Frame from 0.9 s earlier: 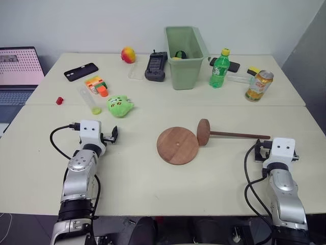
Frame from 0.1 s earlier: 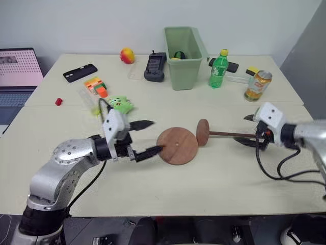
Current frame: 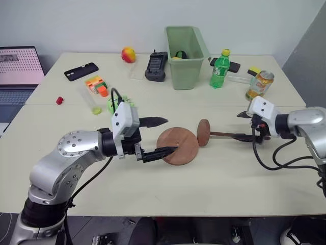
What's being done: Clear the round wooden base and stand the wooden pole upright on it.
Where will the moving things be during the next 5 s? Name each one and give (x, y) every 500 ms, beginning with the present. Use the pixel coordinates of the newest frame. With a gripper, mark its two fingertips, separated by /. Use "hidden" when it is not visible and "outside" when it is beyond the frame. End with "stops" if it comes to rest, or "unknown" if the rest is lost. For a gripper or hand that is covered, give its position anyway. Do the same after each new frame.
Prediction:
wooden pole with round disc top: (227, 134) (227, 134) (227, 134) (207, 115) (182, 94) (179, 94) (178, 97) (176, 100) (175, 103) stops
left gripper: (168, 120)/(178, 148) (176, 120)/(185, 150) (183, 120)/(193, 152) (167, 134)/(180, 162) (147, 151)/(164, 174) (142, 150)/(161, 172) (141, 151)/(159, 173) (140, 151)/(159, 173) (140, 151)/(159, 172) stops
right gripper: (230, 136)/(237, 116) (230, 138)/(234, 123) (230, 140)/(232, 130) (205, 126)/(207, 122) (173, 112)/(176, 108) (169, 111)/(173, 108) (168, 114)/(173, 111) (168, 116)/(172, 113) (168, 118)/(172, 115) stops

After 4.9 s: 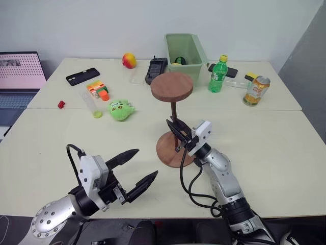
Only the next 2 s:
wooden pole with round disc top: (173, 104) (173, 107) (173, 109) (174, 110) (175, 107)
left gripper: (139, 149)/(158, 170) (140, 149)/(158, 170) (139, 149)/(158, 169) (139, 148)/(158, 168) (142, 142)/(162, 164)
right gripper: (166, 119)/(171, 116) (166, 122)/(171, 119) (167, 124)/(171, 120) stops

